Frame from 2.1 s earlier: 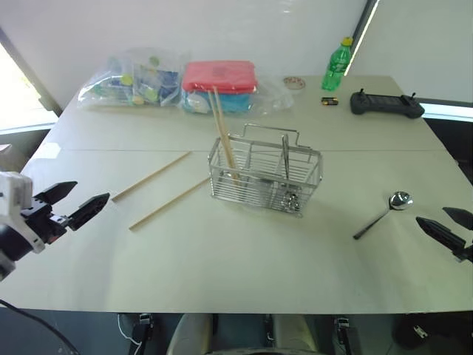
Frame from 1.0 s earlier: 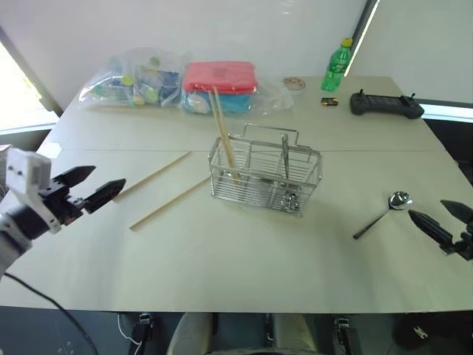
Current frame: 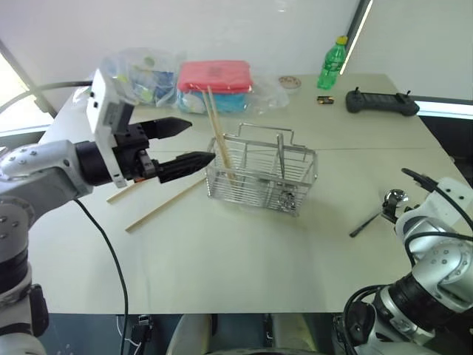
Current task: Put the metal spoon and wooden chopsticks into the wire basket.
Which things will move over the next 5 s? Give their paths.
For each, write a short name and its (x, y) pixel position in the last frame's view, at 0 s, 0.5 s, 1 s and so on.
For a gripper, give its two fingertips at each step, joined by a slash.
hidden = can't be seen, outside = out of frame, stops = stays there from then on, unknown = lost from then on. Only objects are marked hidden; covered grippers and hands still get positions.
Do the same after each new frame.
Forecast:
metal spoon: (384, 210) (381, 210) (380, 211) (382, 191) (375, 75) (332, 122) (296, 160) (299, 162) (303, 163) stops
left gripper: (193, 124)/(216, 155) (202, 140)/(219, 177) (211, 161)/(221, 204) (216, 169)/(223, 216) (211, 163)/(220, 207) (205, 152)/(216, 194) (197, 142)/(211, 180) (155, 146)/(170, 175) (144, 151)/(158, 173) (161, 150)/(175, 171) (163, 155)/(173, 170)
right gripper: (384, 205)/(393, 197) (379, 206)/(389, 199) (376, 210)/(387, 205) (377, 193)/(387, 190) (368, 86)/(376, 83) (318, 107)/(337, 100) (286, 118)/(314, 104) (318, 141)/(332, 101) (326, 166)/(332, 117) (321, 167)/(332, 119) (325, 159)/(341, 112)

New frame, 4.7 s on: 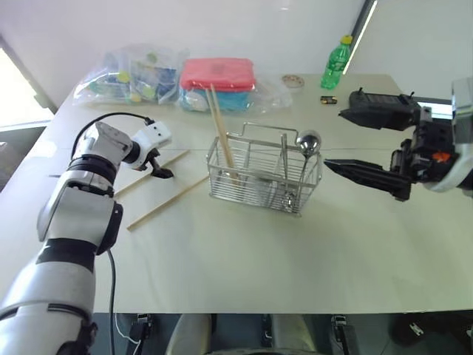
wooden chopstick: (146, 177) (148, 176) (149, 152) (187, 89) (233, 68) (237, 105) (239, 135) (243, 134) stops
wooden chopstick: (170, 202) (170, 202) (170, 202) (170, 202) (170, 202) (170, 202) (170, 202) (172, 201) (175, 200) (175, 193) (158, 159)
left gripper: (160, 154)/(174, 175) (165, 157)/(172, 167) (166, 124)/(168, 127) (198, 44)/(201, 46) (242, 6)/(249, 9) (232, 37)/(249, 46) (204, 77)/(227, 95) (159, 138)/(172, 164) (186, 164)/(196, 184) (200, 171)/(205, 182) (178, 132)/(181, 135)
right gripper: (323, 161)/(338, 114) (327, 158)/(343, 111) (328, 162)/(343, 115) (334, 184)/(345, 138) (345, 200)/(353, 156) (345, 200)/(354, 157) (346, 204)/(354, 161) (346, 218)/(352, 174) stops

